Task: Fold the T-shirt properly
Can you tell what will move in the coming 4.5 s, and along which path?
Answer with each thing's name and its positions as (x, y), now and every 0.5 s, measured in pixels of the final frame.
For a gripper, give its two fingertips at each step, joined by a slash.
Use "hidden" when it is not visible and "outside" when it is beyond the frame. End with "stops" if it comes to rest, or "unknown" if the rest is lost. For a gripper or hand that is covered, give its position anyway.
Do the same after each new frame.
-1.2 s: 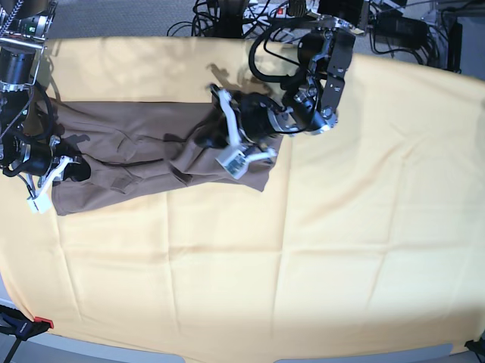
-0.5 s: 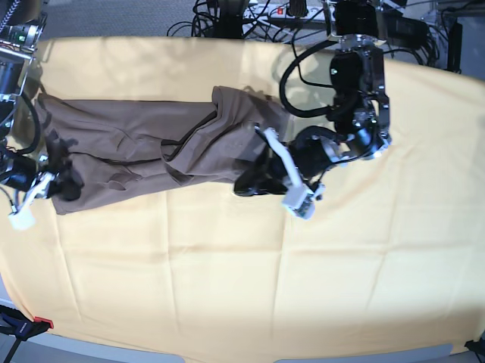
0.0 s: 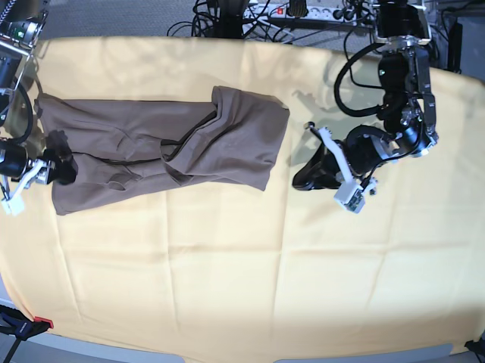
brown T-shirt: (162, 145) (162, 144) (164, 144) (168, 144) (182, 143) (205, 146) (225, 147) (240, 150) (247, 153) (247, 153)
robot's left gripper: (297, 182)/(296, 181) (320, 173)/(319, 173) (318, 173)/(317, 173) (318, 171)/(317, 171) (327, 171)/(327, 171) (351, 171)/(351, 171) (384, 191)/(384, 191) (422, 204)/(422, 204) (416, 188)/(416, 188) (415, 188)/(415, 187)
robot's right gripper: (75, 181)/(57, 182) (85, 149)/(70, 150) (96, 150)/(84, 149) (96, 158)/(94, 158) (117, 166)/(115, 168) (168, 176)/(166, 178) (240, 178)/(238, 181) (326, 131)/(307, 164) (317, 143)/(295, 190) (260, 127)/(241, 152)

